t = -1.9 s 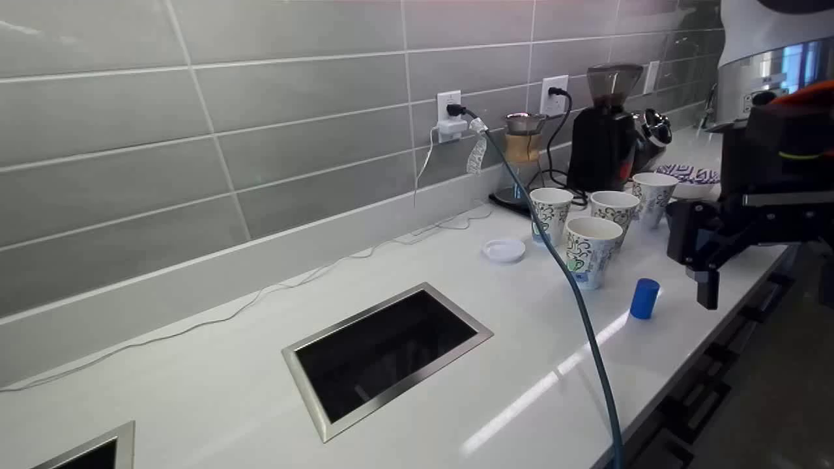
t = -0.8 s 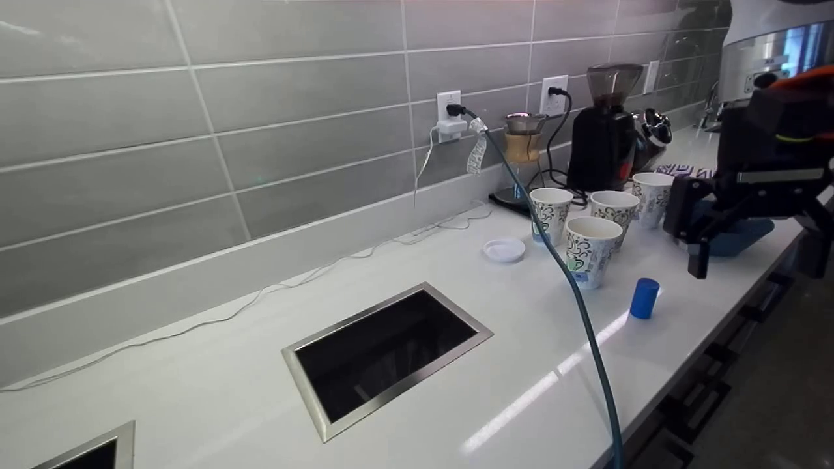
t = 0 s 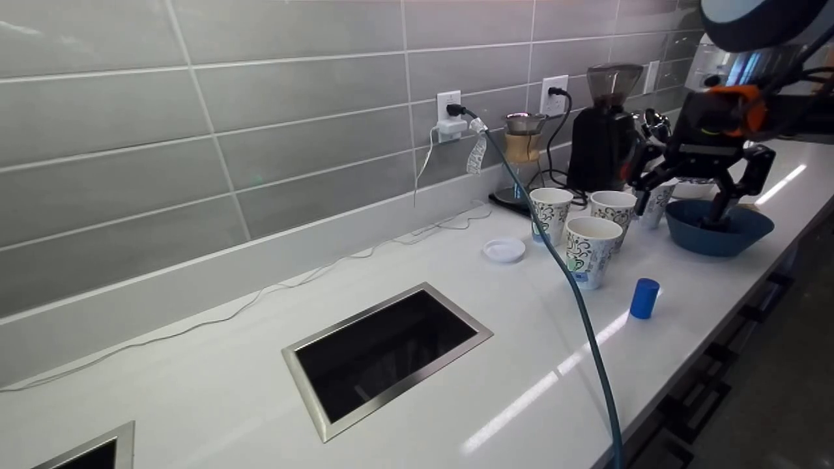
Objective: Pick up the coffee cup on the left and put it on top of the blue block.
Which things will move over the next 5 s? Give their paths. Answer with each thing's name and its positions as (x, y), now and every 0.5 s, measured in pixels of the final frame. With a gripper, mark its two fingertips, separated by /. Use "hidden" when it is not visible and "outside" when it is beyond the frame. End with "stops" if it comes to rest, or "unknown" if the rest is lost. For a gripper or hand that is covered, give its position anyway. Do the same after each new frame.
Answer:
patterned paper coffee cup: (590, 251) (590, 251) (590, 251) (592, 251) (600, 239) (610, 220) (637, 215) (667, 227) (673, 230) (674, 234) (670, 238)
gripper: (709, 220)/(641, 214) (672, 226)/(615, 219) (638, 238)/(604, 234) (622, 239)/(613, 238) (617, 225)/(616, 225) (631, 197)/(629, 196) (675, 194)/(673, 194) (710, 208)/(707, 207) (715, 211)/(712, 210) (713, 215)/(711, 215) (709, 220)/(706, 219)

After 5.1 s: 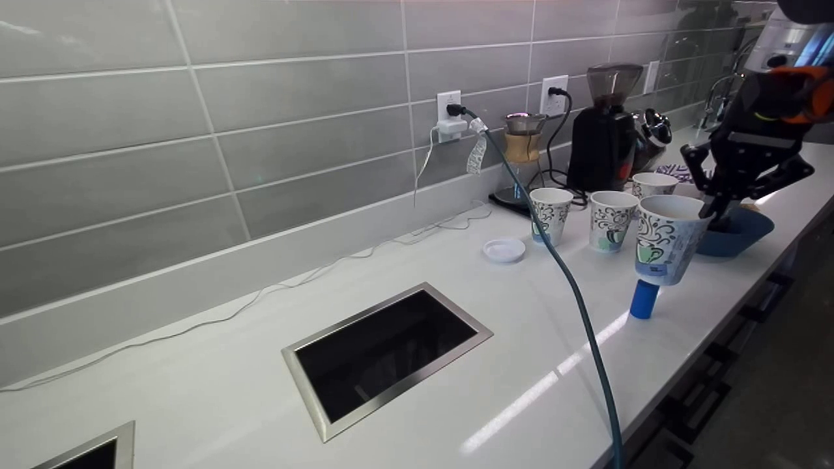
patterned paper coffee cup: (670, 238) (668, 242) (666, 246) (662, 247) (661, 250) stops
gripper: (708, 220)/(706, 220) (706, 226)/(703, 226) (703, 229)/(700, 228) (699, 230)/(696, 229) (697, 233)/(695, 233) (696, 237)/(693, 237) (693, 235)/(691, 235) (691, 235)/(689, 235) (696, 237)/(683, 235) (716, 239)/(666, 230) (758, 181)/(685, 174)

